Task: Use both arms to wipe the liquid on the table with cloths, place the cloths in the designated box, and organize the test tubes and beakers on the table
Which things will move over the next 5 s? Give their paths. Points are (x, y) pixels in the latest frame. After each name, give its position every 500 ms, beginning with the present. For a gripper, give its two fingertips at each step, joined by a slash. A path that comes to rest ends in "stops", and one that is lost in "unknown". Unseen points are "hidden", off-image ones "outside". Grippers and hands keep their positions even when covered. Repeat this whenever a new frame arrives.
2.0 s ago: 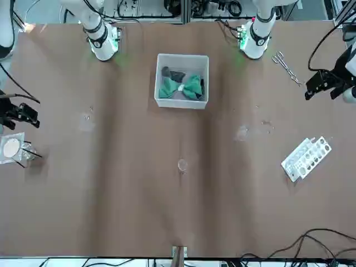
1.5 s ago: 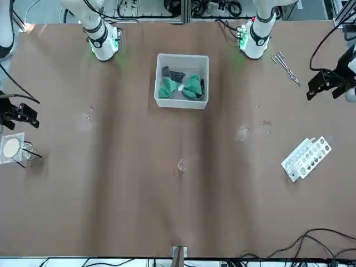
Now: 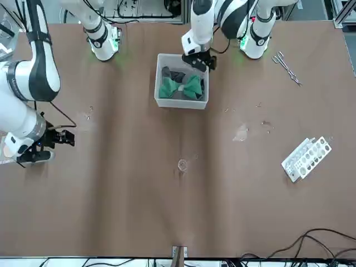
green and gray cloth: (193, 87) (193, 87) (193, 87) hidden hidden hidden hidden (237, 109) (238, 106) (231, 101) (226, 103)
left gripper: (50, 156)/(49, 140) (81, 148)/(81, 132) (105, 142)/(105, 126) (116, 138)/(116, 123) (118, 137)/(118, 121) (129, 124)/(129, 108) (140, 111)/(141, 95) (153, 96)/(155, 81) (167, 86)/(173, 73) (170, 90)/(177, 79) (172, 87)/(178, 80)
right gripper: (204, 71)/(192, 63) (200, 81)/(189, 73) (198, 89)/(188, 83) (194, 94)/(189, 89) (196, 94)/(193, 91) (211, 102)/(209, 98) (227, 110)/(225, 105) (240, 115)/(239, 111) (241, 111)/(240, 107) (235, 106)/(234, 102) (229, 109)/(228, 105)

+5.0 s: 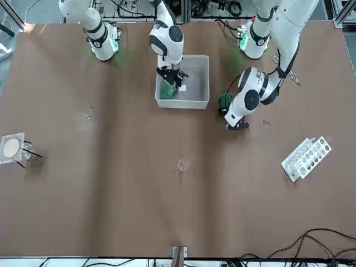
green and gray cloth: (226, 103) (231, 102) (252, 99) (259, 104) (266, 109) (267, 115) (244, 123) (232, 128) (245, 121) (256, 120) (267, 118)
green and gray cloth: (169, 85) (168, 86) (165, 86) (149, 95) (132, 105) (119, 114) (108, 122) (83, 125) (91, 123) (97, 124) (103, 124)
left gripper: (172, 87)/(178, 80) (170, 88)/(173, 83) (167, 88)/(170, 83) (150, 98)/(152, 93) (132, 108)/(134, 102) (117, 118)/(118, 111) (106, 124)/(107, 117) (80, 126)/(81, 120) (89, 125)/(90, 118) (95, 125)/(96, 119) (100, 126)/(102, 119)
right gripper: (229, 109)/(228, 105) (234, 107)/(233, 103) (254, 105)/(253, 100) (262, 109)/(261, 105) (270, 114)/(269, 109) (271, 119)/(270, 115) (247, 128)/(246, 124) (236, 133)/(235, 128) (249, 126)/(248, 121) (260, 124)/(259, 120) (271, 123)/(270, 118)

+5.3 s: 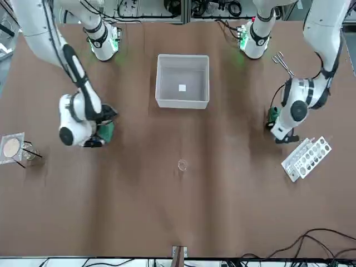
green and gray cloth: (274, 117) (264, 123) (254, 130) (253, 121) (255, 108) (256, 98) hidden hidden hidden hidden (195, 93)
green and gray cloth: (106, 125) (101, 120) (96, 115) (89, 115) (82, 115) (79, 114) (90, 105) (107, 105) (124, 109) (138, 105) (161, 78)
left gripper: (103, 126)/(105, 120) (99, 121)/(100, 115) (94, 117)/(95, 110) (88, 116)/(88, 109) (80, 116)/(81, 109) (77, 114)/(77, 107) (89, 106)/(88, 100) (106, 106)/(105, 100) (123, 109)/(123, 103) (138, 105)/(137, 99) (165, 77)/(163, 72)
right gripper: (278, 122)/(276, 117) (267, 128)/(266, 123) (257, 134)/(256, 130) (256, 125)/(255, 121) (258, 113)/(257, 109) (254, 100)/(253, 96) (229, 85)/(228, 81) (211, 84)/(210, 80) (202, 91)/(200, 84) (200, 96)/(199, 85) (204, 107)/(203, 92)

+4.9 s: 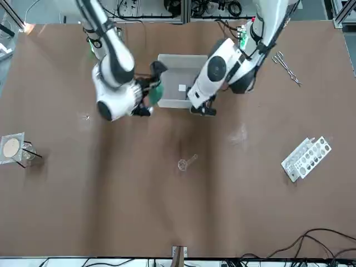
green and gray cloth: (155, 86) (173, 80) (179, 81) stops
left gripper: (158, 85)/(156, 79) (176, 79)/(176, 64) (167, 99)/(171, 81) (160, 124)/(164, 105) (157, 147)/(160, 127) (155, 167)/(157, 145) (161, 168)/(162, 145) (166, 166)/(166, 144) (169, 167)/(170, 145) (170, 169)/(170, 147) (171, 169)/(172, 147)
right gripper: (200, 102)/(199, 87) (211, 133)/(210, 119) (211, 155)/(209, 141) (206, 160)/(204, 146) (201, 162)/(198, 149) (198, 164)/(194, 152) (198, 164)/(194, 153) (197, 162)/(194, 154) stops

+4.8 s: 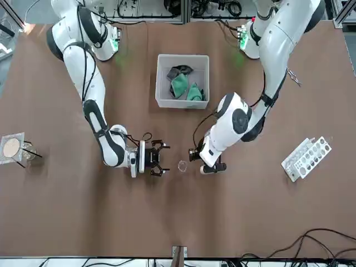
clear glass test tube: (189, 162) (192, 162) (219, 155) (261, 156) (306, 140) (324, 139) (325, 145) (325, 145) (325, 146) stops
small clear glass beaker: (182, 166) (180, 170) (181, 170) (181, 170) (181, 170) (181, 167) (181, 168) (177, 171) (159, 180) (141, 188) (114, 190)
left gripper: (170, 170)/(170, 147) (173, 170)/(174, 148) (177, 175)/(179, 154) (177, 181)/(179, 159) (182, 177)/(184, 157) (184, 176)/(186, 162) (184, 176)/(186, 162) (180, 179)/(182, 166) (162, 187)/(164, 174) (144, 196)/(147, 182) (118, 198)/(121, 185)
right gripper: (196, 160)/(194, 156) (200, 159)/(197, 156) (226, 153)/(224, 149) (268, 154)/(265, 150) (313, 135)/(310, 131) (332, 134)/(329, 130) (332, 141)/(330, 137) (333, 142)/(330, 138) (334, 145)/(331, 141) (335, 148)/(331, 144) (332, 143)/(328, 138)

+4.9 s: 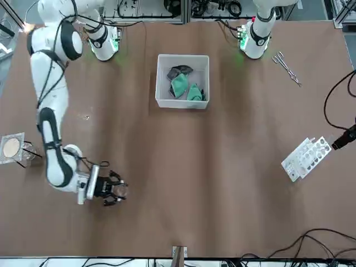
small clear glass beaker: (121, 191) (83, 188) (37, 173) (11, 150) (9, 145) stops
left gripper: (126, 199)/(128, 185) (88, 197)/(92, 182) (42, 182)/(48, 168) (16, 160)/(22, 146) (1, 148)/(8, 133) (4, 146)/(12, 134) (3, 147)/(12, 130) (1, 146)/(11, 125) (12, 159)/(18, 135) (45, 182)/(50, 156) (60, 189)/(71, 165)
right gripper: (336, 150)/(332, 145) (316, 113)/(313, 108) (337, 92)/(330, 85) (326, 97)/(320, 88) (329, 96)/(323, 86) (328, 97)/(322, 88) stops

